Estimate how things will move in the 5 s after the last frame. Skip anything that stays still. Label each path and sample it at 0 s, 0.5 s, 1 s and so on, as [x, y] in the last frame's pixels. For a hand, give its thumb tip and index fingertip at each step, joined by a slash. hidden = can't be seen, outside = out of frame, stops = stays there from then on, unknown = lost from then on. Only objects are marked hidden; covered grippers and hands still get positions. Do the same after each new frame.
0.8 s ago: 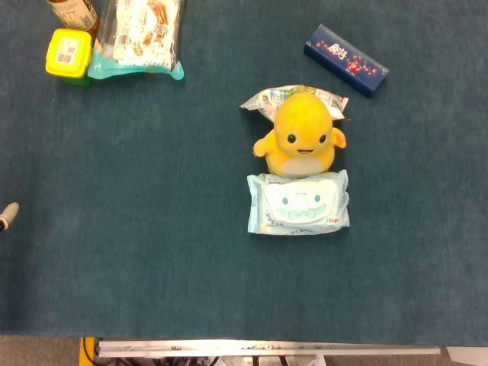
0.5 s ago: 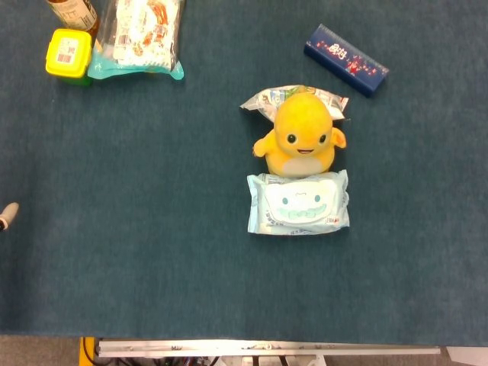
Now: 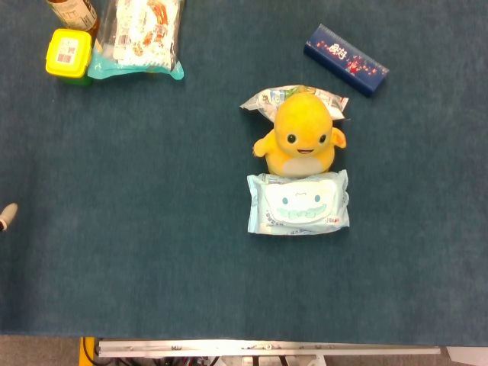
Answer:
left robot hand: [14, 206]/[0, 123] [14, 207]/[0, 124] [15, 207]/[0, 124] [17, 210]/[0, 127] [13, 211]/[0, 128] [8, 213]/[0, 130] [3, 214]/[0, 131] stops
right robot hand: outside [483, 196]/[486, 105] [449, 190]/[460, 98] [391, 173]/[386, 88] [333, 168]/[319, 89] [293, 166]/[275, 91] [267, 166]/[247, 93] [264, 163]/[247, 92] [269, 156]/[255, 84] [267, 172]/[246, 99] [272, 168]/[254, 98]

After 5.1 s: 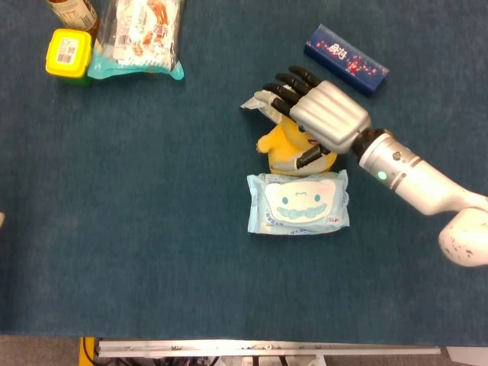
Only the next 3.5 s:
right robot hand: [273, 165]/[255, 95] [281, 148]/[268, 76] [276, 162]/[259, 85] [275, 162]/[259, 89] [285, 144]/[273, 72] [311, 119]/[306, 42] [389, 122]/[393, 34] [484, 160]/[486, 69]

